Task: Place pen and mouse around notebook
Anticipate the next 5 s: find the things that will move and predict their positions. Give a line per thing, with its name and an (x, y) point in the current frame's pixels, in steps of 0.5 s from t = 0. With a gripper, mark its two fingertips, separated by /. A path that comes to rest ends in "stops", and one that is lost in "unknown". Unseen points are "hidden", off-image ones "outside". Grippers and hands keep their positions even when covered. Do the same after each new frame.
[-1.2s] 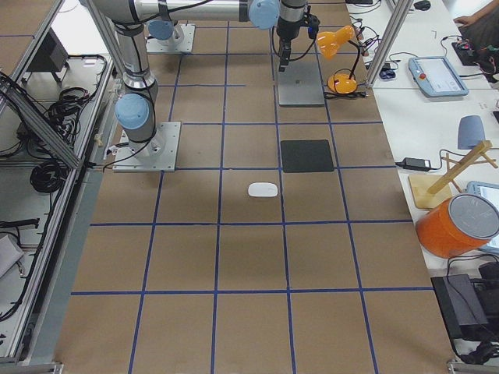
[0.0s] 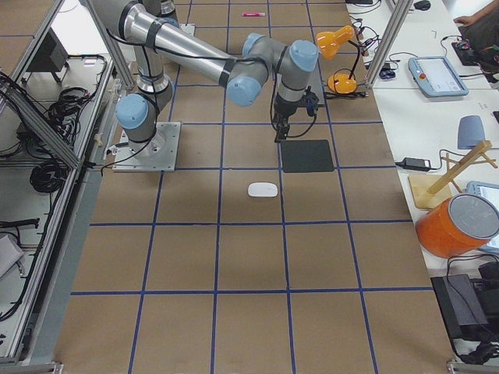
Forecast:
white computer mouse: (263, 189) (263, 189) (263, 189) (266, 188) (269, 186) (273, 184) (283, 173) (293, 161) (302, 151) stops
pink pen: (253, 14) (253, 14) (253, 14) (253, 14) (253, 15) (254, 16) (258, 32) (263, 47) (267, 61) hidden hidden
right gripper: (278, 143)/(278, 135) (273, 172)/(273, 162) (269, 198)/(268, 187) (272, 196)/(272, 185) (276, 194)/(275, 184) (279, 191)/(279, 181) (290, 180)/(289, 170) (300, 169)/(299, 158) (310, 157)/(308, 147) (313, 146)/(312, 138) (302, 111)/(301, 104)
left gripper: outside outside (257, 16)/(257, 12) (257, 17)/(257, 13) (257, 17)/(257, 13) (258, 18)/(258, 15) (260, 32)/(262, 30) (263, 45)/(267, 45) (264, 59)/(270, 60) (246, 75)/(261, 79) (248, 70)/(266, 75)

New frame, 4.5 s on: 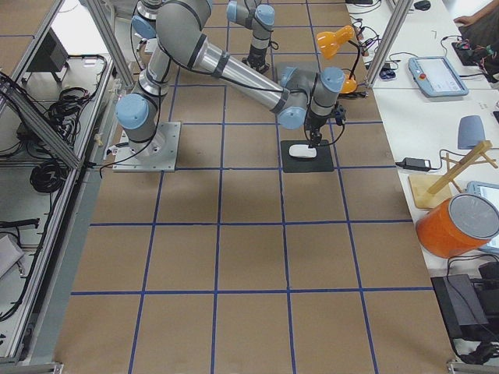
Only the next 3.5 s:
right gripper: (313, 146)/(312, 138) (302, 111)/(301, 104) (292, 85)/(291, 78) (284, 73)/(284, 67) (280, 67)/(280, 61) stops
left gripper: (246, 75)/(261, 79) (248, 70)/(266, 75) (250, 67)/(269, 72) outside outside outside outside outside

